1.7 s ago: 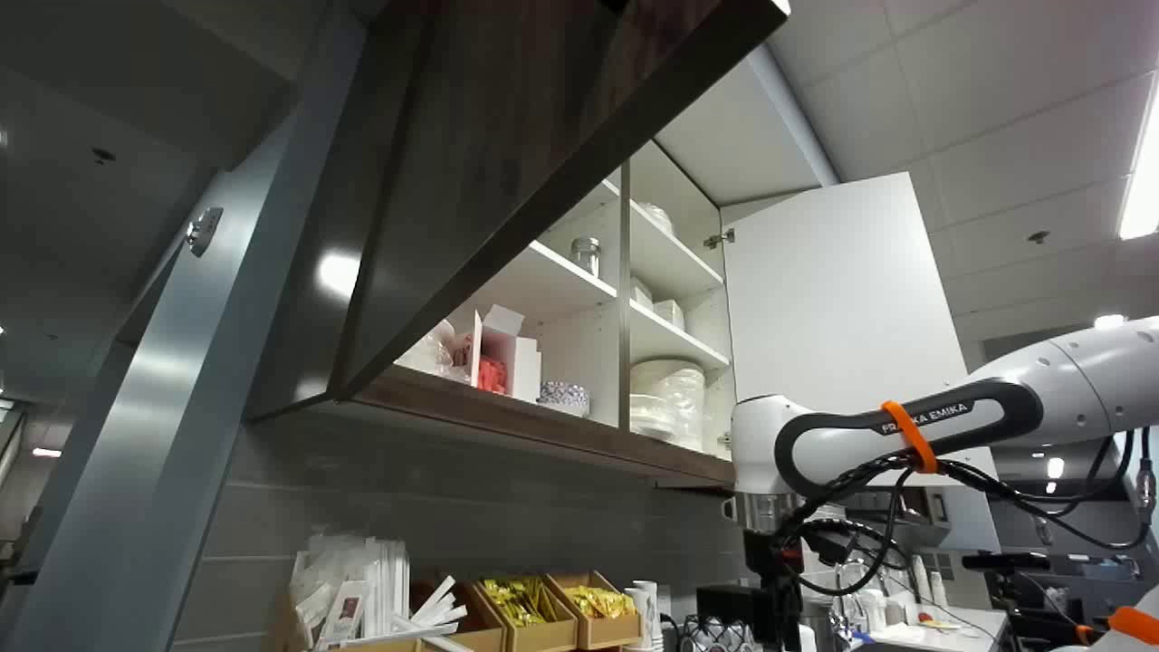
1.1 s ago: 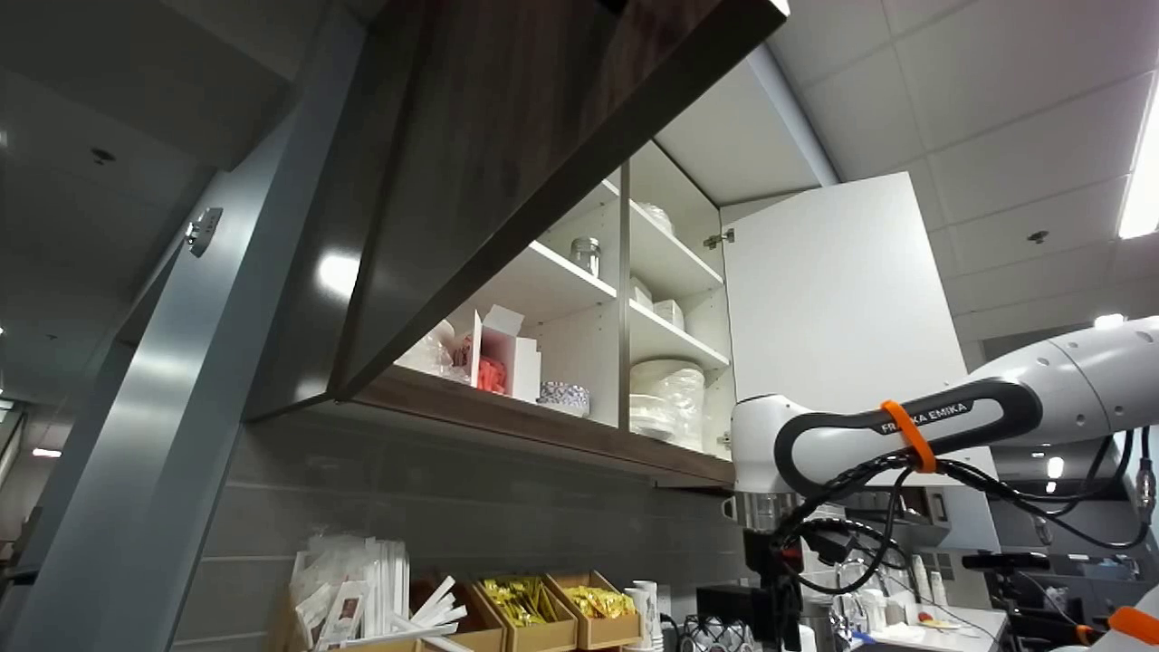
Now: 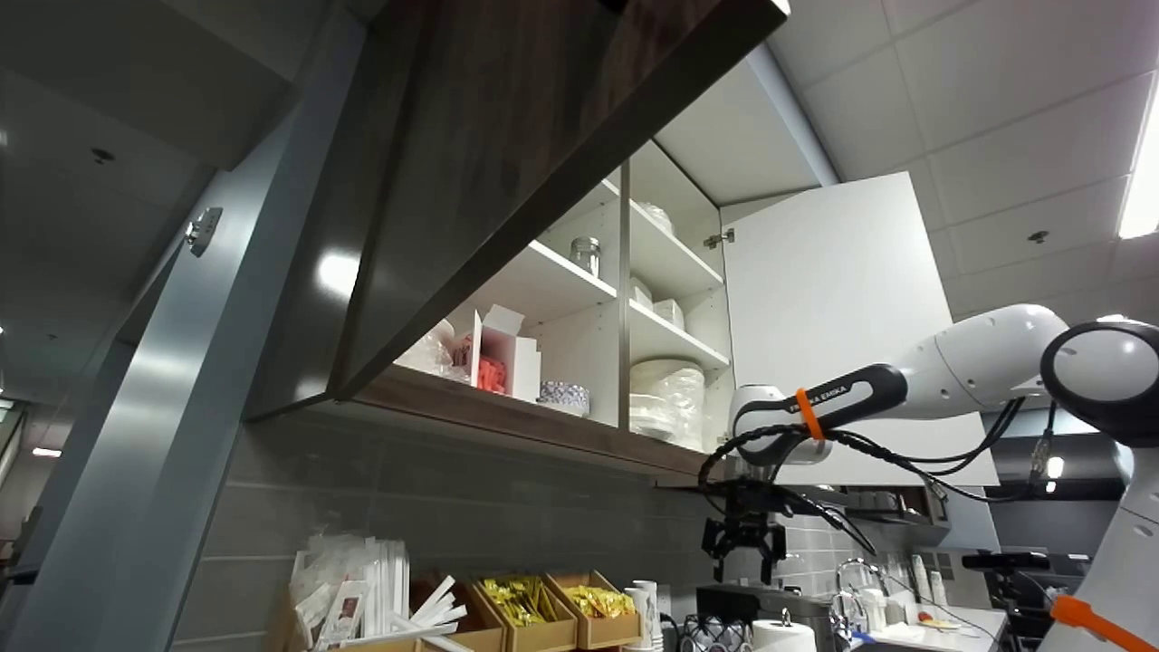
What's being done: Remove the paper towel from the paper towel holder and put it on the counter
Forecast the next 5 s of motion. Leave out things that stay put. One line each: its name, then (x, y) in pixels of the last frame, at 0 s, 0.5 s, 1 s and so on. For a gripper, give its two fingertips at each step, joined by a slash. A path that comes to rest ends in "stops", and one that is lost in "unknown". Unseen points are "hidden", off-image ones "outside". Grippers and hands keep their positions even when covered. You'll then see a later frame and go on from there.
gripper: (764, 583)/(720, 582) (764, 593)/(718, 588) (770, 610)/(723, 605) (775, 618)/(728, 614) (773, 625)/(732, 621) (777, 624)/(729, 621) (773, 630)/(736, 629) (766, 632)/(752, 632) (763, 628)/(752, 628) (761, 614)/(751, 615) (760, 602)/(750, 602)

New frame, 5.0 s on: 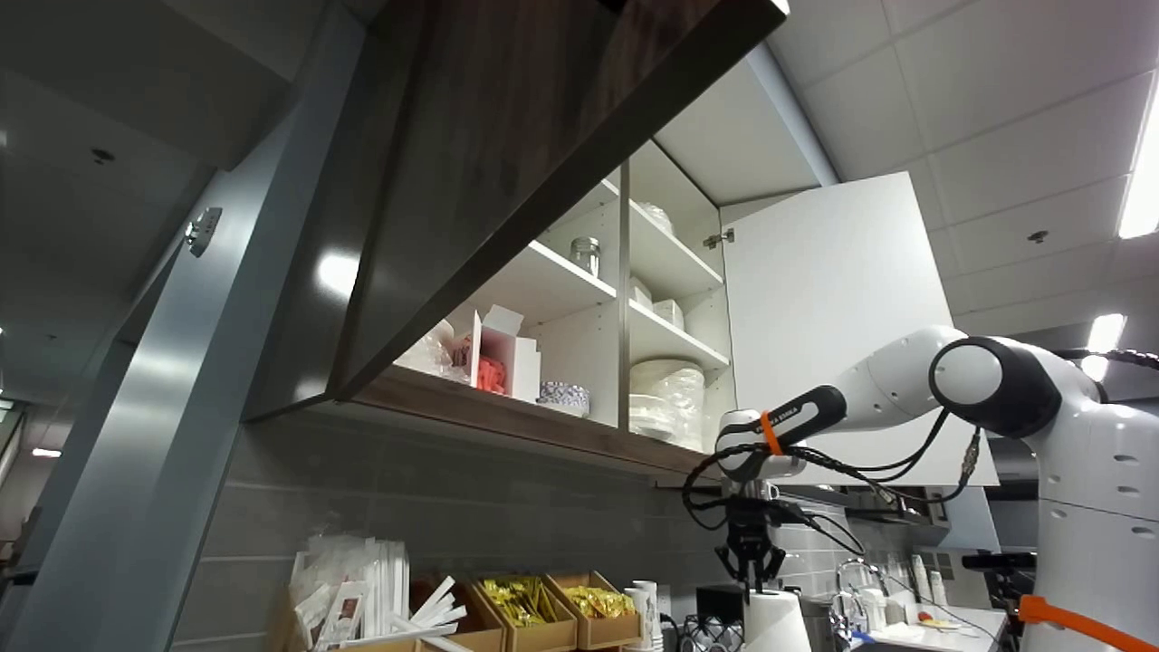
white paper towel roll: (775, 625) (775, 616) (775, 607) (770, 595) (765, 581) (754, 568) (760, 561) (766, 555) (769, 538) (766, 522) (749, 517)
gripper: (760, 602)/(750, 602) (760, 589)/(750, 590) (760, 558)/(750, 559) (756, 530)/(746, 530) (749, 504)/(740, 504) (737, 487)/(729, 487) (731, 475)/(724, 476) (749, 477)/(742, 477) (756, 461)/(749, 461) (752, 443)/(745, 443) (737, 431)/(732, 432)

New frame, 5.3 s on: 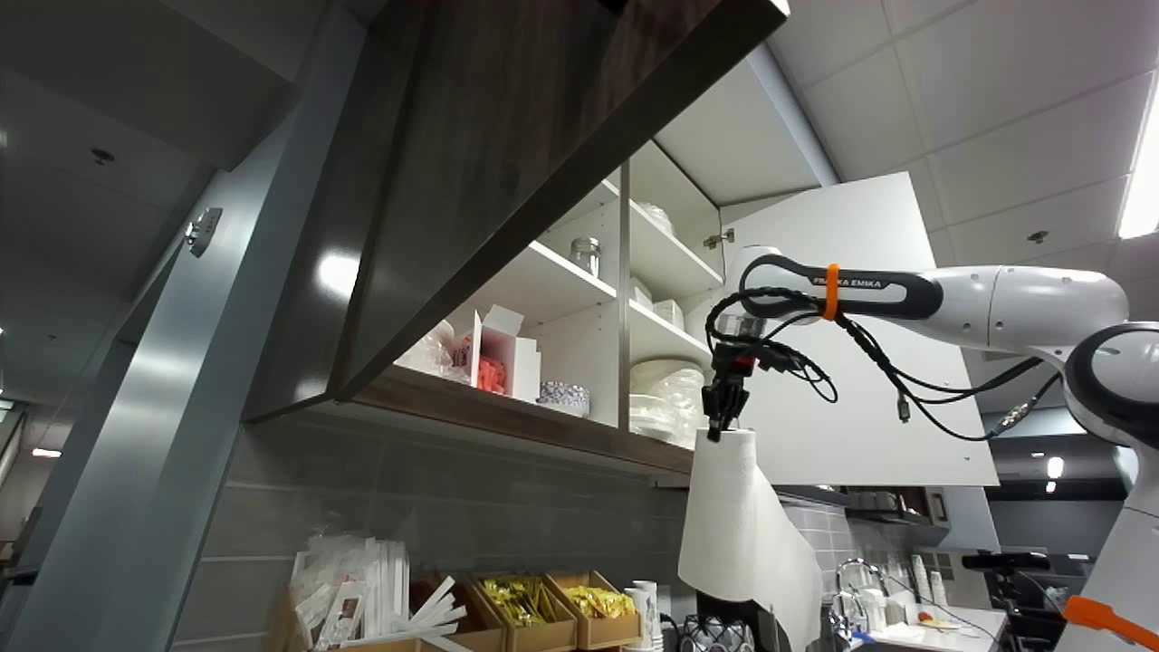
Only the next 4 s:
white paper towel roll: (737, 523) (711, 551) (684, 578) (661, 594) (648, 611) (654, 629) (671, 646) hidden hidden
gripper: (720, 440)/(714, 441) (688, 485)/(683, 485) (662, 511)/(656, 510) (637, 531)/(631, 530) (636, 569)/(630, 569) (649, 617)/(642, 618) (654, 650)/(648, 650) outside outside

